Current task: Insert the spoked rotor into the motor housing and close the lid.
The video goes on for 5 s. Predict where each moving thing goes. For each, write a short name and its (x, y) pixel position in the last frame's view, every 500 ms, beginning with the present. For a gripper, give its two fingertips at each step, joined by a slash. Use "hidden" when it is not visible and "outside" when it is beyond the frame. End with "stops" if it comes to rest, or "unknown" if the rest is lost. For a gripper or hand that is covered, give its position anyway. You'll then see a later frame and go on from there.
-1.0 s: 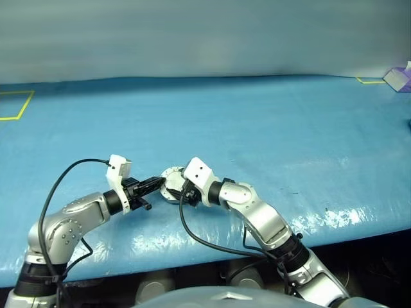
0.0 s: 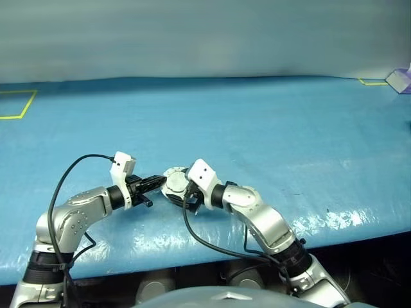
round metal motor housing with lid: (179, 185) (179, 185) (178, 185) (177, 185) (176, 185) (178, 180) (184, 164) (181, 147) (177, 149) (172, 152) (172, 153)
left gripper: (166, 178)/(164, 182) (166, 179)/(164, 183) (166, 180)/(163, 184) (164, 180)/(162, 185) (163, 180)/(161, 185) (159, 172)/(156, 179) (156, 160)/(157, 172) (158, 158)/(166, 173) (161, 157)/(171, 173) (164, 157)/(176, 172) (167, 149)/(176, 166)
right gripper: (166, 194)/(182, 170) (186, 196)/(199, 184) (186, 188)/(194, 192) (180, 186)/(186, 194) (180, 186)/(184, 194) (185, 181)/(189, 189) (192, 165)/(193, 174) (189, 150)/(191, 159) (183, 155)/(185, 164) (177, 160)/(180, 169) (176, 162)/(179, 171)

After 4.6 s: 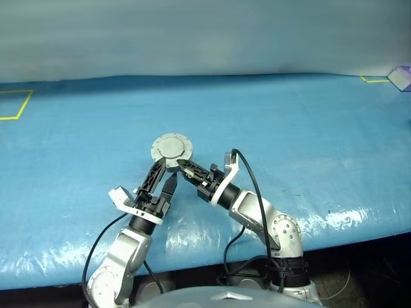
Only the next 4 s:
round metal motor housing with lid: (172, 152) (171, 154) (171, 155) (169, 160) (141, 145) (139, 131) (133, 131) (130, 133) (134, 133)
left gripper: (165, 157)/(177, 172) (167, 147)/(176, 164) (170, 137)/(175, 156) (173, 145)/(174, 159) (144, 132)/(146, 145) (142, 120)/(144, 132) (135, 119)/(136, 131) (130, 153)/(119, 162) (132, 178)/(108, 179)
right gripper: (177, 160)/(180, 169) (176, 163)/(179, 171) (175, 165)/(178, 173) (177, 169)/(184, 177) (190, 180)/(209, 171) (195, 188)/(218, 173) (193, 191)/(216, 175) (194, 185)/(216, 171) (199, 178)/(222, 166)

